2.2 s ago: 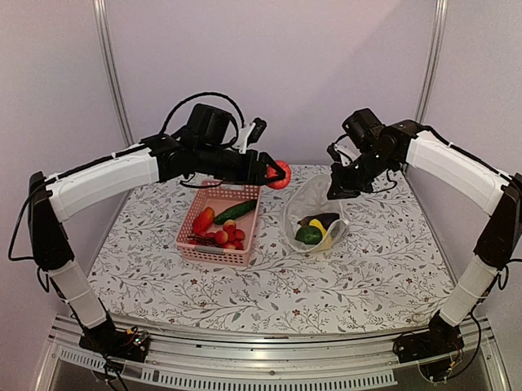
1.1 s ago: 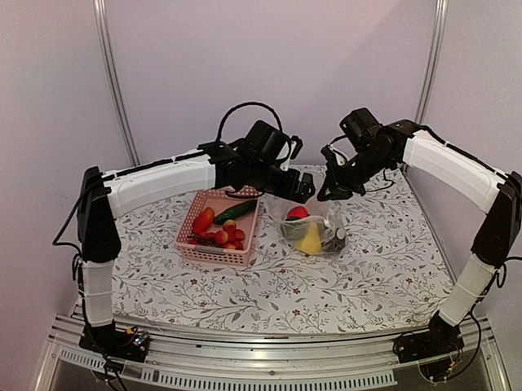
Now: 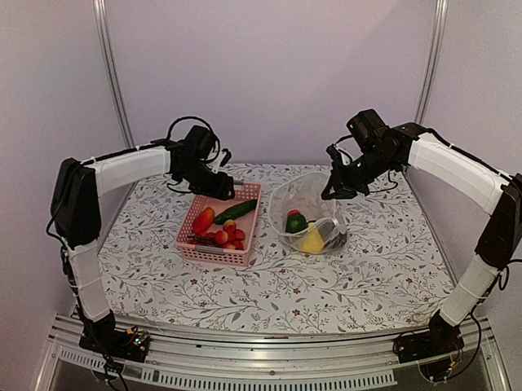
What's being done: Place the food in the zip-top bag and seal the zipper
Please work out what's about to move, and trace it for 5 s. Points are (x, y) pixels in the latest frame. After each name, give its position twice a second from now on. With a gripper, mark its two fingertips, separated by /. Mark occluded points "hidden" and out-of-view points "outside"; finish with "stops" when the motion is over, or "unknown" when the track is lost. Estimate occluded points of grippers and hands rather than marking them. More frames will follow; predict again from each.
clear zip-top bag: (308, 215) (309, 216) (310, 217) (310, 216) (309, 216) (311, 217) (314, 221) (316, 225) (311, 219) (310, 219) (309, 215)
green cucumber: (236, 212) (236, 212) (235, 201) (240, 178) (263, 189) (286, 214) (303, 221) (314, 226) (314, 226) (312, 228) (310, 225)
robot's left gripper: (215, 193)/(233, 197) (228, 208)/(242, 212) (232, 208)/(239, 210) (229, 172)/(238, 172) (264, 191)/(272, 192) (282, 214)/(291, 214) (295, 212)/(303, 206) (299, 214)/(311, 197) (284, 176)/(296, 164) (253, 211)/(269, 205) (283, 202)/(283, 201)

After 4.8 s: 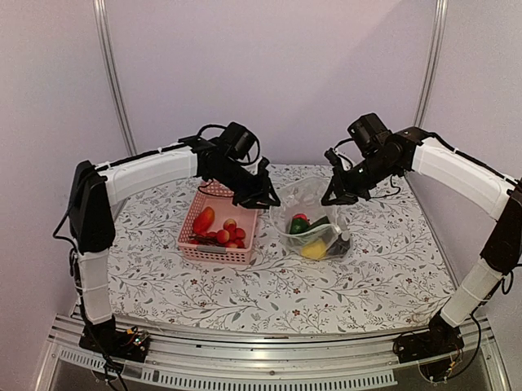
clear zip-top bag: (311, 219) (304, 208) (310, 205) (313, 207) (311, 209) (310, 210) (312, 211) stops
round red fruit: (300, 222) (277, 211) hidden hidden hidden hidden hidden hidden hidden (299, 219) (299, 219)
green cucumber: (312, 228) (304, 220) (313, 222) (317, 223) (317, 224) (318, 221) stops
bunch of red lychees: (225, 235) (225, 235) (225, 235) (225, 235) (225, 235) (225, 235) (225, 235) (224, 235) (221, 198) (233, 139) (276, 149)
yellow pear: (313, 248) (291, 234) (294, 230) (298, 233) (300, 236) (308, 238) (314, 238) stops
green avocado: (299, 227) (284, 210) (294, 209) (296, 213) (295, 215) (298, 217) (300, 220) (301, 222) stops
dark purple eggplant: (337, 242) (311, 241) (312, 244) (319, 244) (323, 243) (330, 240) (334, 238) stops
robot's left gripper: (274, 207)/(279, 205) (281, 166)/(281, 166) (291, 168)/(299, 162) (245, 169)/(260, 165) (185, 221)/(199, 220) (182, 237)/(192, 234) (188, 242)/(195, 239) (197, 234)/(198, 234) (200, 186)/(200, 186) (204, 122)/(204, 122) (244, 122)/(245, 122)
robot's right gripper: (323, 203)/(324, 203) (332, 197)/(332, 197) (335, 198)/(335, 198) (337, 193)/(337, 193) (335, 197)/(335, 197) (334, 190)/(334, 190) (335, 193)/(335, 193) (338, 196)/(338, 196) (338, 197)/(338, 197) (334, 193)/(334, 193) (332, 193)/(332, 193)

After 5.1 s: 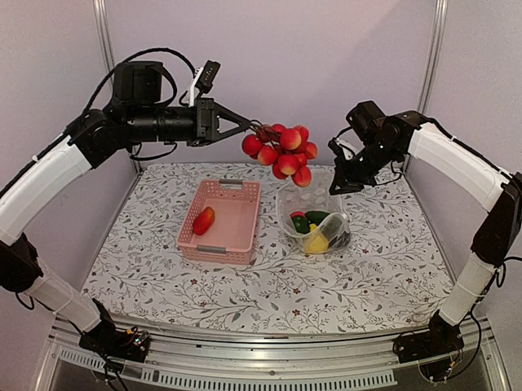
bunch of red lychees: (282, 152) (294, 190) (300, 206) (307, 203) (311, 205) (308, 217) (307, 221) (307, 224) (308, 223) (307, 216) (303, 214)
yellow pear: (316, 240) (316, 240) (316, 242) (317, 242) (319, 243) (323, 244) (326, 245) (325, 247) (325, 247) (320, 246) (315, 246)
dark purple eggplant: (335, 239) (335, 239) (336, 239) (338, 239) (340, 238) (343, 235) (345, 234) (344, 236) (344, 236) (341, 237) (337, 239)
robot's left gripper: (249, 125)/(249, 125) (268, 164)/(268, 164) (282, 181)/(282, 181) (292, 172)/(293, 172) (313, 186)/(314, 186) (301, 193)/(312, 197) (257, 163)/(279, 167) (263, 232)/(282, 232) (286, 220)/(286, 220) (290, 194)/(290, 194) (273, 185)/(274, 185)

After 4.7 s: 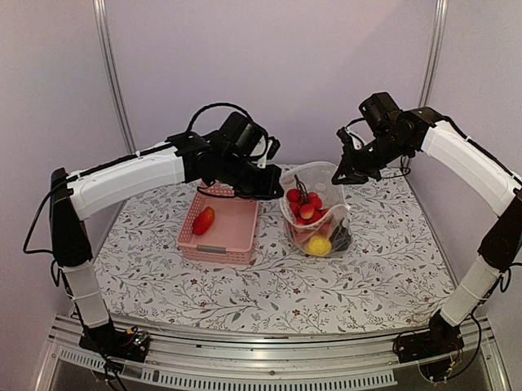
clear zip-top bag: (316, 210) (310, 213) (306, 216) (307, 207) (318, 211) (325, 218) stops
bunch of red lychees: (306, 213) (300, 216) (296, 218) (297, 210) (309, 216) (318, 224) stops
red-orange mango: (203, 221) (203, 221) (203, 221) (203, 221) (202, 221) (202, 221) (202, 221) (202, 221) (206, 221) (216, 210) (237, 192)
yellow pear: (318, 245) (312, 247) (308, 248) (302, 241) (324, 241) (343, 245) (342, 246) stops
dark purple eggplant: (339, 238) (334, 240) (330, 242) (323, 239) (342, 234) (359, 231) (358, 232) stops
robot's left gripper: (281, 193)/(281, 193) (266, 193)/(280, 190) (269, 216)/(270, 216) (288, 174)/(288, 174) (276, 183)/(291, 181) (205, 189)/(221, 186) (200, 201)/(221, 204) (195, 213)/(215, 219) (200, 217)/(220, 222) (208, 222)/(222, 224) (237, 181)/(251, 182)
robot's right gripper: (334, 182)/(334, 182) (334, 192)/(334, 192) (331, 199)/(331, 199) (336, 190)/(336, 190) (336, 190)/(336, 190) (331, 191)/(331, 191) (331, 196)/(331, 196) (335, 196)/(335, 196) stops

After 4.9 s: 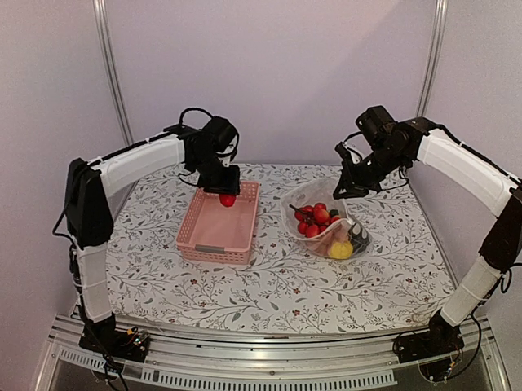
clear zip-top bag: (324, 220) (324, 220) (324, 224) (322, 229) (322, 238) (321, 249) (320, 249) (309, 254) (304, 262) stops
bunch of red lychees: (316, 225) (316, 225) (315, 227) (314, 230) (312, 240) (310, 252) (309, 253) (300, 258) (292, 265) (289, 270) (288, 270)
red-orange mango: (228, 192) (298, 193) (306, 207) (313, 216) (311, 224) (309, 234) (311, 238) (305, 252) (285, 268) (276, 274) (275, 272)
yellow pear: (340, 249) (340, 249) (334, 251) (326, 254) (325, 262) (324, 272) (326, 273) (323, 280) (321, 283) stops
dark purple eggplant: (357, 236) (357, 236) (353, 241) (348, 246) (347, 252) (345, 259) (347, 259) (342, 265) (339, 266) (337, 266) hidden
robot's left gripper: (225, 193)/(238, 194) (299, 195)/(308, 198) (315, 212)/(325, 214) (305, 197)/(329, 199) (291, 200)/(304, 223) (302, 243)/(309, 262) (304, 249)/(306, 254) (311, 228)/(311, 228) (297, 243)/(301, 251) (301, 232)/(306, 238) (297, 229)/(302, 233)
robot's right gripper: (335, 197)/(335, 197) (335, 198)/(335, 198) (332, 197)/(332, 197) (331, 195)/(331, 195) (324, 209)/(324, 209) (321, 214)/(321, 214) (322, 216)/(322, 216) (317, 207)/(328, 208) (331, 227)/(340, 227) (321, 280)/(328, 271) (294, 276)/(303, 262)

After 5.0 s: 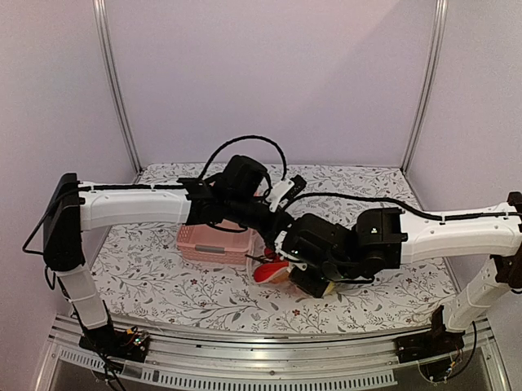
clear zip-top bag: (303, 264) (303, 264) (304, 263) (308, 258) (311, 260) (315, 261) (318, 262) (318, 259) (315, 255) (301, 252) (295, 256)
green cucumber: hidden hidden hidden hidden hidden hidden hidden hidden hidden (323, 272) (328, 262)
bunch of red lychees: (288, 270) (288, 270) (288, 268) (292, 260) (296, 266) (301, 270) (303, 270) (302, 265) (298, 259) (289, 257) (285, 267)
red-orange mango: (275, 272) (273, 273) (273, 267) (281, 241) (289, 243) (299, 249) (306, 252) (304, 246) (306, 243) (320, 250) (316, 245)
yellow pear: (321, 284) (321, 284) (319, 283) (317, 278) (321, 281) (331, 278) (339, 275) (334, 277) (323, 281) (306, 285) (321, 280)
dark purple eggplant: hidden hidden hidden (339, 274) (342, 278) hidden hidden hidden (340, 279) (323, 292) (337, 274)
robot's left gripper: (298, 229)/(303, 233) (298, 228)/(303, 232) (295, 224)/(301, 229) (263, 200)/(273, 212) (267, 231)/(273, 247) (278, 253)/(280, 271) (280, 264)/(281, 268) (284, 260)/(284, 265) (284, 241)/(284, 241) (283, 226)/(283, 226) (288, 226)/(294, 240)
robot's right gripper: (294, 277)/(303, 264) (286, 284)/(293, 267) (292, 266)/(293, 264) (304, 248)/(305, 246) (318, 253)/(319, 251) (329, 252)/(330, 250) (337, 250)/(338, 248) (337, 245)/(339, 243) (335, 240)/(336, 239) (338, 225)/(339, 224) (326, 226)/(327, 224)

